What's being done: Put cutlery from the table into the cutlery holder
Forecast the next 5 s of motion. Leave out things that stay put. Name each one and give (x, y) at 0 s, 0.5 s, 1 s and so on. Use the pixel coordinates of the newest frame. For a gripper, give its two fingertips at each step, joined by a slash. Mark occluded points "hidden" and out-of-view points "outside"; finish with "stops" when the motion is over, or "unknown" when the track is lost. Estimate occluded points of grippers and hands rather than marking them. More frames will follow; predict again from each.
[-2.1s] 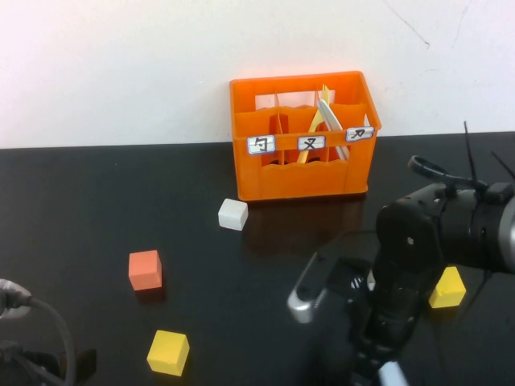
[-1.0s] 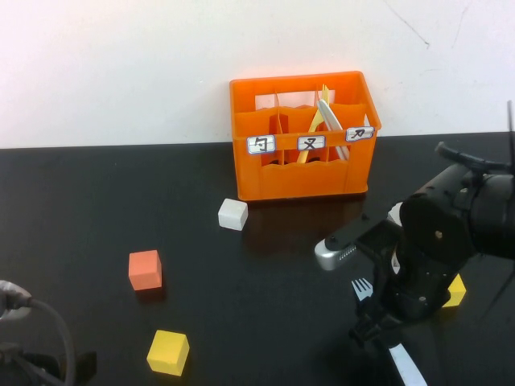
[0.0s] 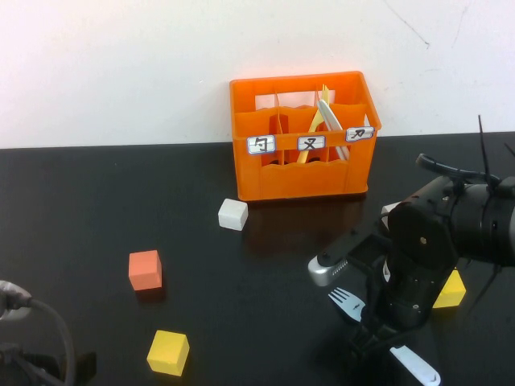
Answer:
light blue plastic fork: (385, 336) (344, 261) (289, 161) (242, 78) (241, 54) (251, 68) (253, 94) (253, 123) (253, 134) stops
robot's left gripper: (92, 364)/(92, 364) (92, 364)/(92, 364) (94, 359)/(94, 359) (94, 359)/(94, 359) (93, 360)/(93, 361) (91, 362)/(91, 362) (90, 362)/(91, 362) (83, 349)/(83, 349) (33, 355)/(33, 355) (28, 354)/(28, 354) (28, 358)/(28, 358)
robot's right gripper: (379, 345)/(386, 337) (354, 296)/(361, 289) (289, 164)/(297, 157) (233, 87)/(242, 81) (246, 67)/(255, 62) (246, 72)/(255, 67) (237, 95)/(262, 83) (260, 59)/(260, 59) (331, 97)/(331, 97) (454, 195)/(454, 195) outside

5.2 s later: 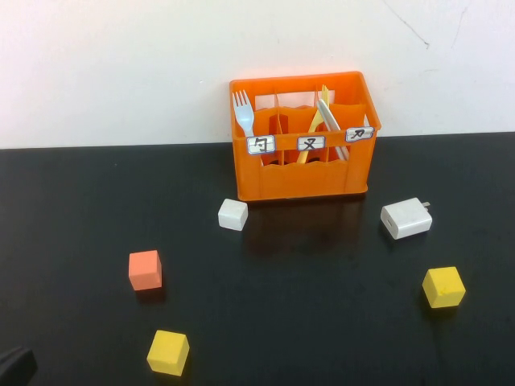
robot's left gripper: (27, 361)/(28, 361) (27, 361)/(28, 361) (27, 361)/(27, 361) (27, 361)/(27, 361) outside outside outside stops

